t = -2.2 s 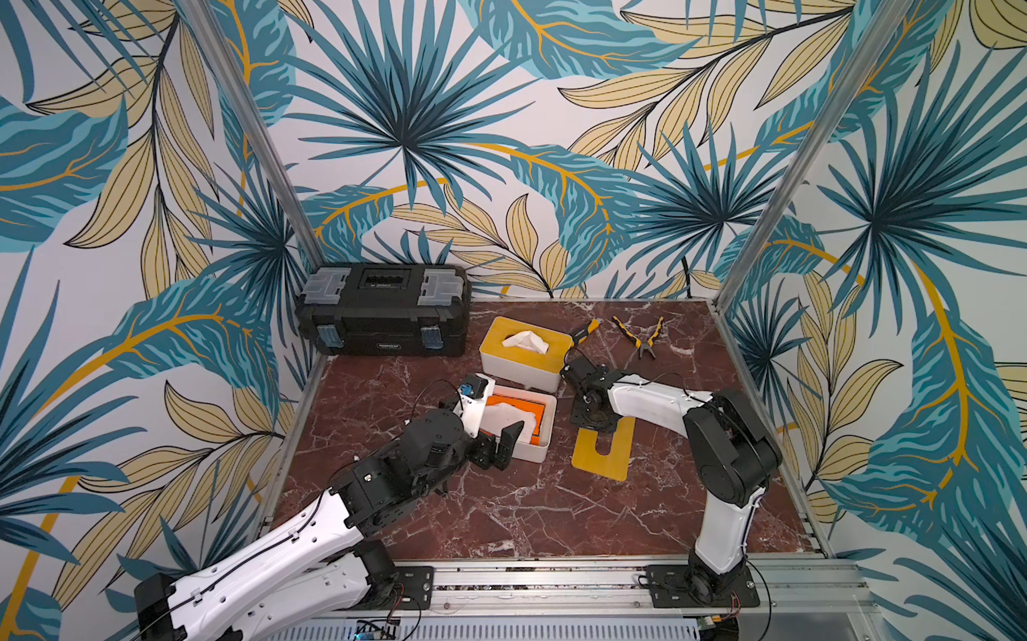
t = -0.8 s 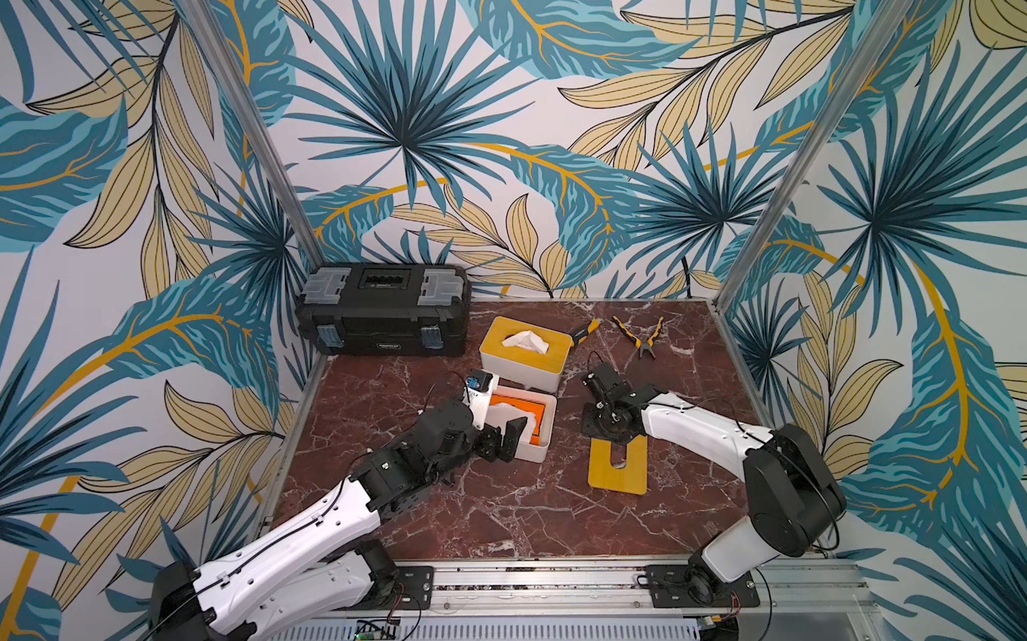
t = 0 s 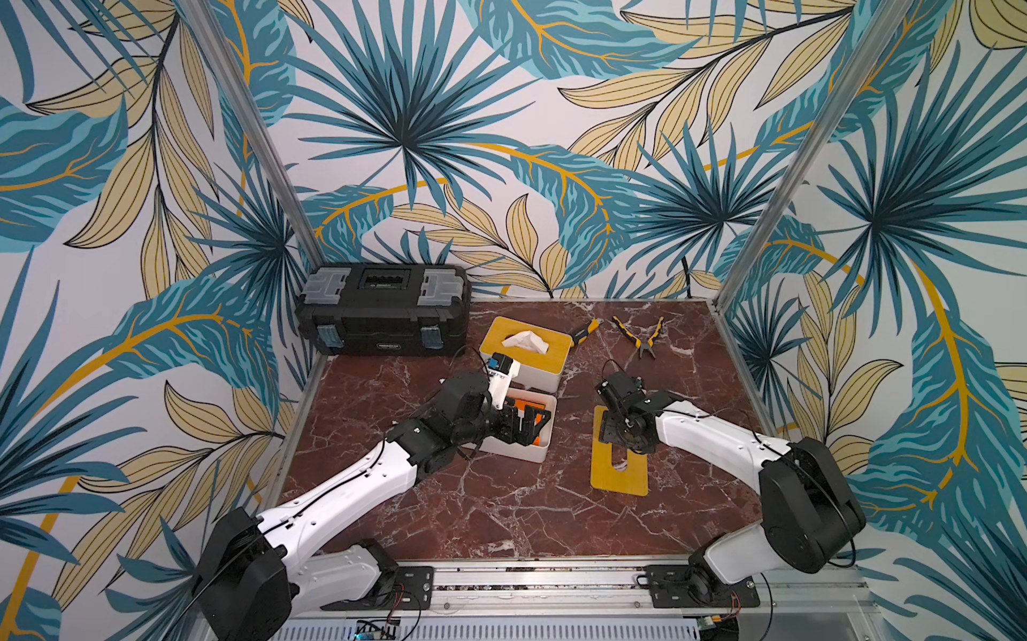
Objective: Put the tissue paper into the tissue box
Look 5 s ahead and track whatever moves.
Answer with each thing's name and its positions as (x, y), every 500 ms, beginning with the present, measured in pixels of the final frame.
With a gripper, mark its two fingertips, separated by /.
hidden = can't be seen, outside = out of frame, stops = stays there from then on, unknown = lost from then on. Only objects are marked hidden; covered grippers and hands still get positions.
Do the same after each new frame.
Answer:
yellow slotted lid: (619, 450) (619, 450) (618, 449) (605, 442) (603, 442) (603, 442) (591, 439) (578, 435) (565, 431) stops
right gripper: (607, 441)/(645, 450) (616, 457)/(656, 461) (611, 448)/(648, 457) (605, 439)/(579, 426) (602, 434)/(639, 445) (602, 437)/(639, 450) (594, 435)/(630, 448) (587, 433)/(620, 446) (579, 431)/(611, 444) (567, 442)/(601, 441) (561, 445)/(596, 441)

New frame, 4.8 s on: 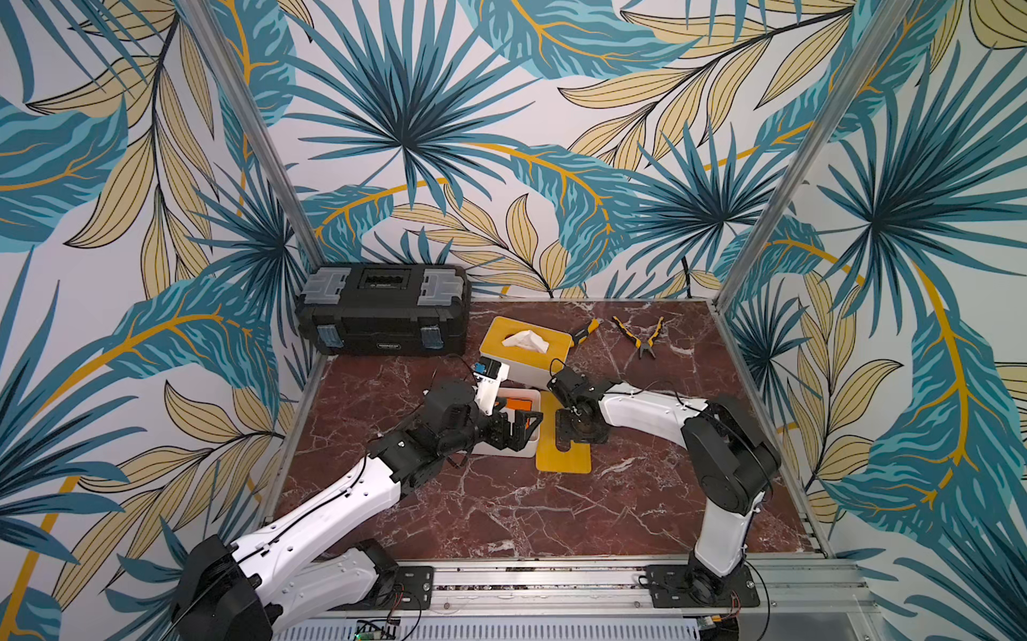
yellow slotted lid: (563, 431) (560, 431) (578, 439) (589, 444) (599, 447) (600, 446) (602, 445) (602, 440) (605, 423) stops
right gripper: (563, 445)/(597, 441) (558, 445)/(594, 441) (578, 454)/(610, 447) (588, 450)/(621, 447) (596, 446)/(629, 446) (596, 441)/(630, 441) (599, 432)/(633, 432) (597, 420)/(632, 420) (606, 404)/(640, 408) (618, 399)/(650, 408) (615, 408)/(647, 419)

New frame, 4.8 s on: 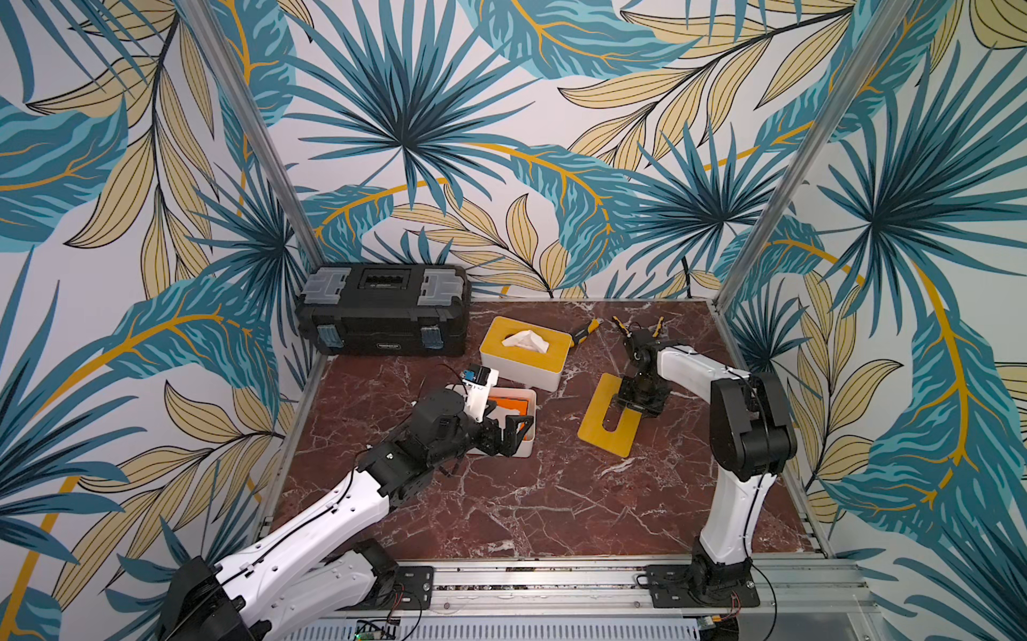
yellow slotted lid: (611, 415) (603, 421) (598, 423) (596, 423) (591, 423) (588, 423) (589, 419) (587, 417) (585, 428) stops
left gripper: (534, 417)/(513, 452) (534, 418)/(513, 454) (523, 416)/(504, 455) (502, 412)/(485, 456) (472, 414)/(464, 461) (477, 415)/(471, 459) (519, 411)/(505, 449) (559, 382)/(548, 409) (586, 381)/(567, 394) (582, 385)/(567, 395) (576, 392)/(562, 402)
right gripper: (619, 405)/(652, 415) (610, 412)/(642, 423) (603, 418)/(633, 430) (599, 420)/(627, 432) (596, 419)/(623, 434) (594, 416)/(621, 435) (599, 412)/(620, 432) (601, 413)/(612, 427) (594, 417)/(605, 434) stops

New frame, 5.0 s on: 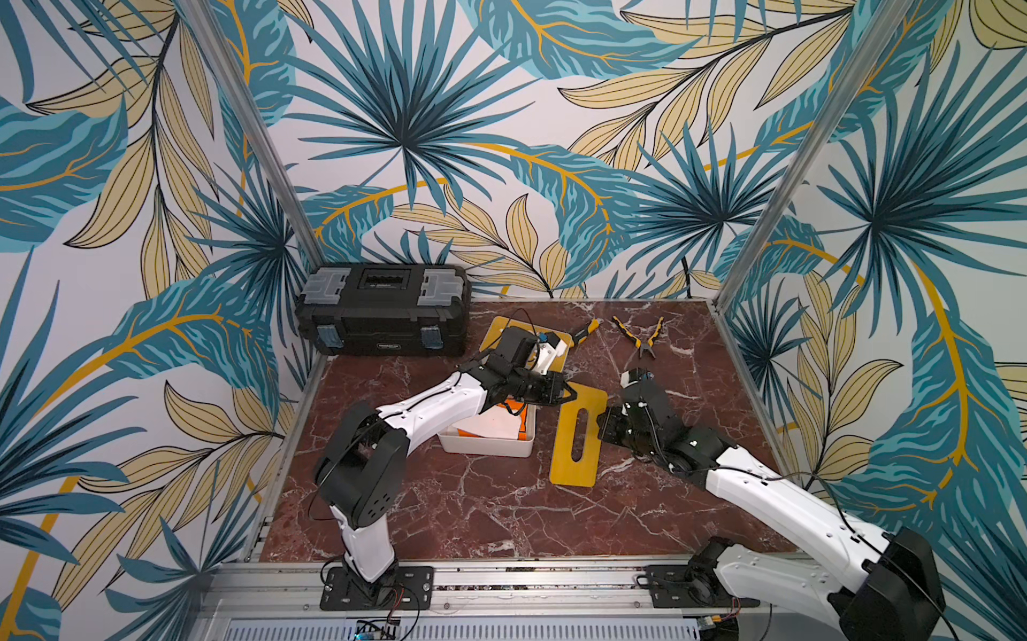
yellow slotted lid: (579, 434) (544, 383) (517, 370) (517, 369) (518, 370) (500, 373) (483, 399) (485, 404) stops
left gripper: (576, 393)/(562, 402) (515, 354)/(501, 377) (477, 353)/(470, 375) (476, 356)/(469, 378) (477, 361)/(469, 383) (465, 371)/(459, 407) (452, 382)/(449, 417) (459, 384)/(455, 410) (467, 386)/(462, 410) stops
right gripper: (599, 418)/(603, 436) (575, 407)/(586, 426) (554, 405)/(570, 425) (547, 399)/(564, 421) (549, 393)/(565, 417) (531, 384)/(549, 402) (510, 397)/(527, 406) (516, 401)/(530, 411) stops

